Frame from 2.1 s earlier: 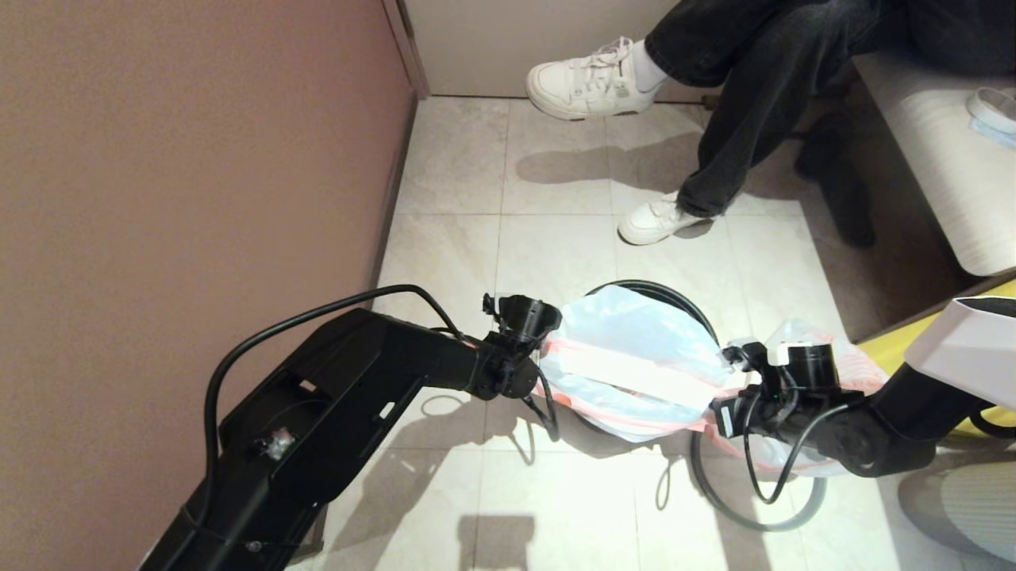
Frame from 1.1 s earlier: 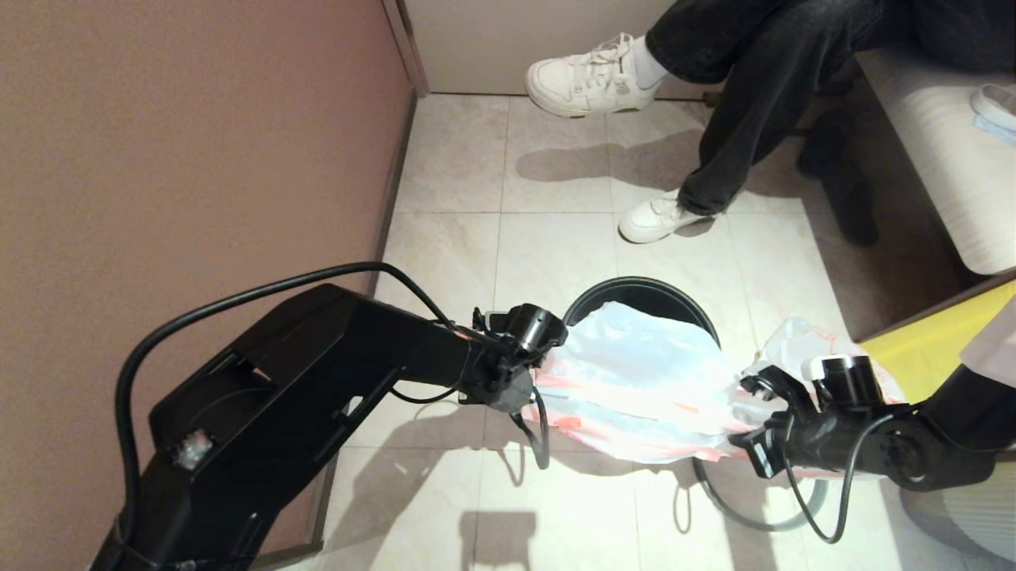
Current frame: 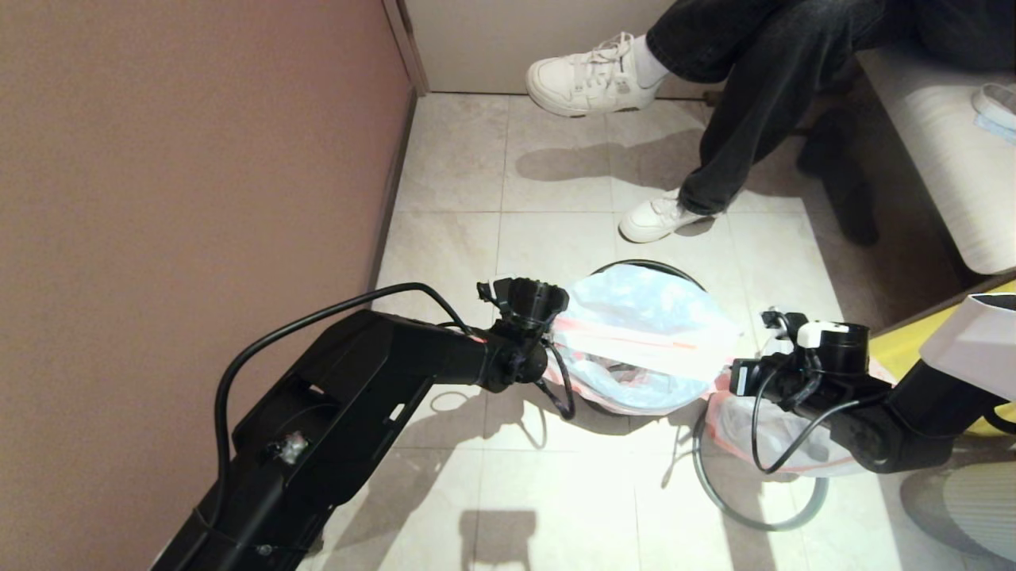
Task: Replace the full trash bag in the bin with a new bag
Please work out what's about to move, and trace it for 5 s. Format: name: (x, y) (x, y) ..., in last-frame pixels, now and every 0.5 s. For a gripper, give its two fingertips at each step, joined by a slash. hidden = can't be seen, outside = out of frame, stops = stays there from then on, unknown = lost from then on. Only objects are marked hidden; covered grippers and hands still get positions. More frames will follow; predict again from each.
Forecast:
robot's left gripper: (510, 326)/(511, 326) (514, 312)/(515, 311) (524, 308)/(525, 308) (530, 307)/(531, 306) (514, 307)/(546, 300) (507, 316)/(557, 308) (494, 342)/(557, 340) (498, 358)/(566, 357) (509, 368)/(579, 368) (534, 385)/(604, 375) (546, 384)/(611, 368)
robot's right gripper: (734, 361)/(735, 361) (737, 345)/(738, 345) (739, 339)/(740, 340) (747, 331)/(748, 332) (735, 336)/(761, 339) (731, 360)/(778, 358) (727, 369)/(779, 365) (736, 379)/(787, 373) (739, 413)/(782, 397) stops

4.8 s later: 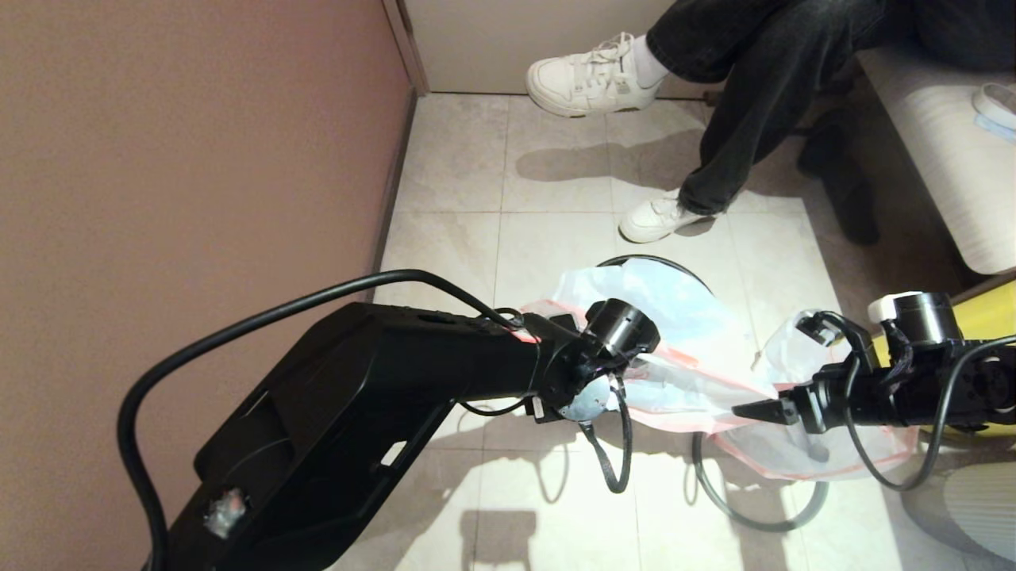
light blue trash bag with red drawstring: (649, 347) (654, 334) (654, 333) (654, 333) (654, 339) (654, 345) (649, 345) (631, 334) stops
robot's left gripper: (537, 398)/(604, 387) (558, 381)/(626, 365) (558, 368)/(621, 354) (542, 362)/(604, 350) (551, 358)/(592, 351) (576, 355)/(579, 354) (565, 350)/(568, 350) (550, 335)/(553, 335) stops
robot's right gripper: (737, 410)/(777, 395) (736, 406)/(776, 392) (735, 406)/(776, 392) (734, 407)/(774, 392) (734, 406)/(775, 392) (731, 410)/(771, 394) (728, 423)/(764, 400) (733, 418)/(756, 402) (736, 386)/(736, 386) (706, 380)/(707, 380) (707, 420)/(708, 420)

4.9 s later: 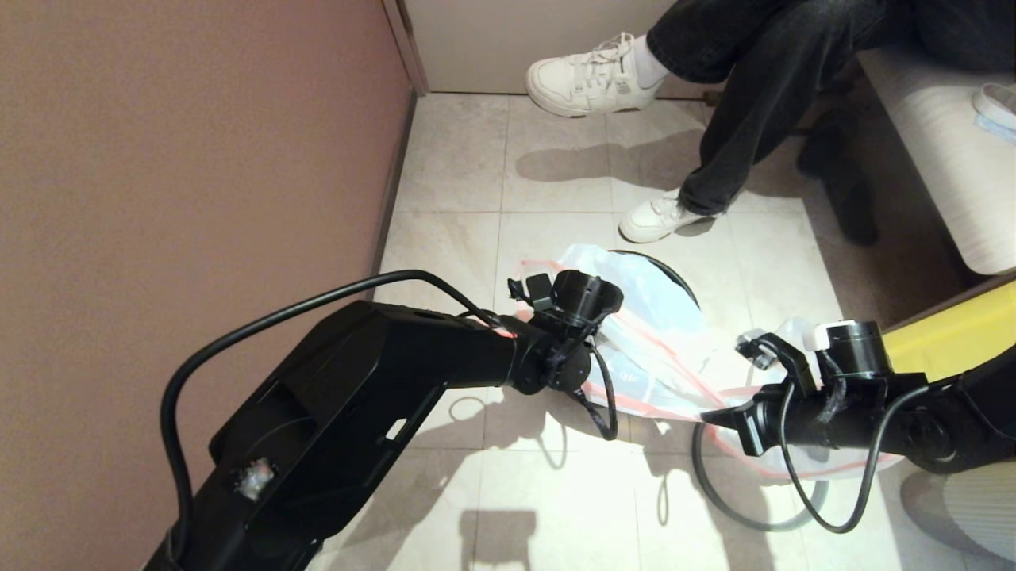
light blue trash bag with red drawstring: (625, 336) (630, 341) (633, 347) (636, 358) (638, 370) (687, 434) (670, 409) (662, 390) (657, 372) (652, 359) (651, 362)
round black trash bin: (622, 335) (629, 343) (632, 349) (634, 356) (636, 362) (672, 427) (661, 405) (654, 388) (648, 372) (643, 360) (643, 362)
robot's left gripper: (547, 331)/(549, 331) (560, 344)/(563, 343) (556, 352)/(559, 351) (565, 379)/(568, 378) (581, 403)/(584, 402) (596, 422)/(600, 421) (585, 404)/(589, 404) (574, 370)/(577, 370) stops
robot's right gripper: (708, 415)/(709, 414) (692, 403)/(693, 403) (696, 407)/(697, 406) (709, 386)/(710, 386) (723, 346)/(724, 346) (730, 326)/(731, 327) (729, 326)/(730, 326) (737, 331)/(739, 331) (739, 359)/(740, 359) (721, 360)/(722, 360) (728, 321)/(729, 321)

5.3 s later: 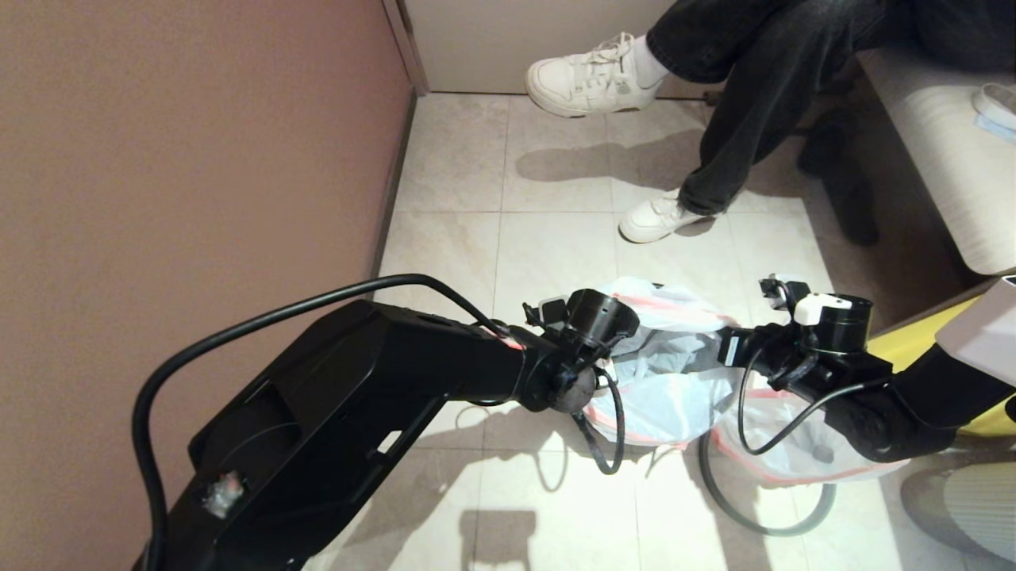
light blue trash bag with red drawstring: (652, 362) (657, 372) (662, 369) (661, 367) (662, 368) (665, 370) (674, 382) (696, 408) (692, 412) (698, 421) (718, 430)
round black trash bin: (643, 362) (649, 371) (652, 368) (651, 367) (653, 368) (656, 372) (664, 385) (682, 407) (678, 410) (684, 420) (700, 431)
robot's left gripper: (574, 368)/(577, 367) (584, 383)/(588, 383) (583, 388)/(586, 388) (583, 378)/(586, 377) (584, 379)/(587, 379) (584, 383)/(587, 382) (590, 393)/(593, 392) (616, 409)/(619, 408) (605, 400)/(608, 400) (626, 400)/(630, 400) (636, 403)/(640, 403)
robot's right gripper: (725, 327)/(726, 328) (728, 328)/(729, 328) (737, 311)/(739, 312) (725, 322)/(726, 322) (729, 318)/(730, 318) (738, 306)/(739, 306) (738, 314)/(739, 314) (737, 320)/(738, 320) (738, 319)/(739, 320) (730, 336)/(732, 336) (720, 325)/(721, 325)

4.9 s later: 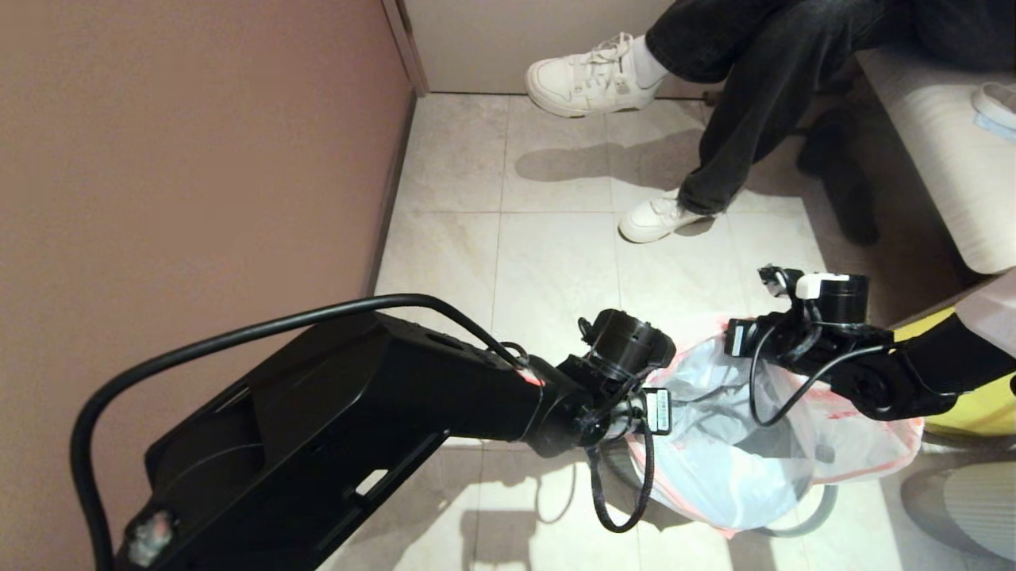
light blue trash bag with red drawstring: (719, 428) (715, 436) (705, 419) (688, 398) (679, 385) (630, 368) (626, 340) (623, 322) (621, 315) (613, 320) (607, 322)
round black trash bin: (700, 430) (699, 435) (690, 420) (677, 400) (667, 390) (628, 373) (624, 347) (621, 330) (619, 324) (612, 325) (608, 325)
robot's left gripper: (637, 403)/(640, 403) (633, 404)/(636, 404) (623, 393)/(626, 393) (600, 392)/(603, 392) (575, 378)/(578, 378) (549, 354)/(552, 354) (537, 336)/(540, 336) (545, 322)/(548, 321) (538, 320)/(557, 316) (528, 321)/(577, 310) (506, 282)/(568, 273)
robot's right gripper: (724, 325)/(725, 325) (701, 336)/(702, 336) (684, 344)/(685, 344) (708, 335)/(709, 335) (728, 338)/(729, 338) (753, 310)/(754, 310) (770, 259)/(771, 259) (741, 301)/(742, 302) (718, 302)/(719, 302) (723, 281)/(725, 281) (721, 278)/(722, 278)

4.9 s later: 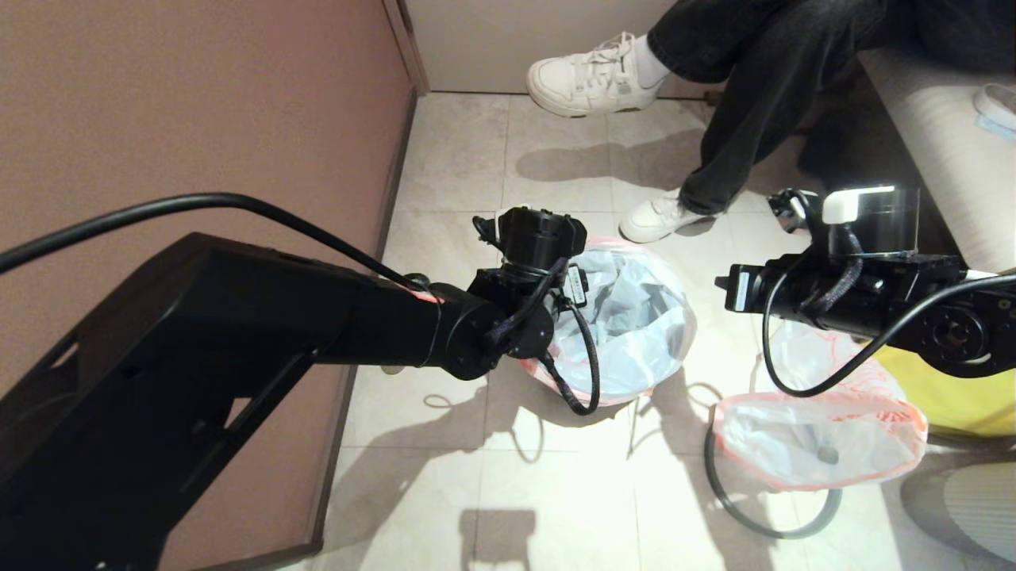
robot's left gripper: (514, 286)/(575, 275) (503, 260)/(550, 255) (557, 260)/(558, 260) (560, 281)/(562, 281) (561, 281)/(562, 281) (544, 264)/(545, 264) (538, 269)/(539, 269) (525, 280)/(526, 280) (528, 290)/(529, 290) (539, 271)/(540, 271) (542, 271)/(543, 271)
robot's right gripper: (722, 278)/(724, 278) (709, 282)/(710, 282) (701, 289)/(702, 289) stops

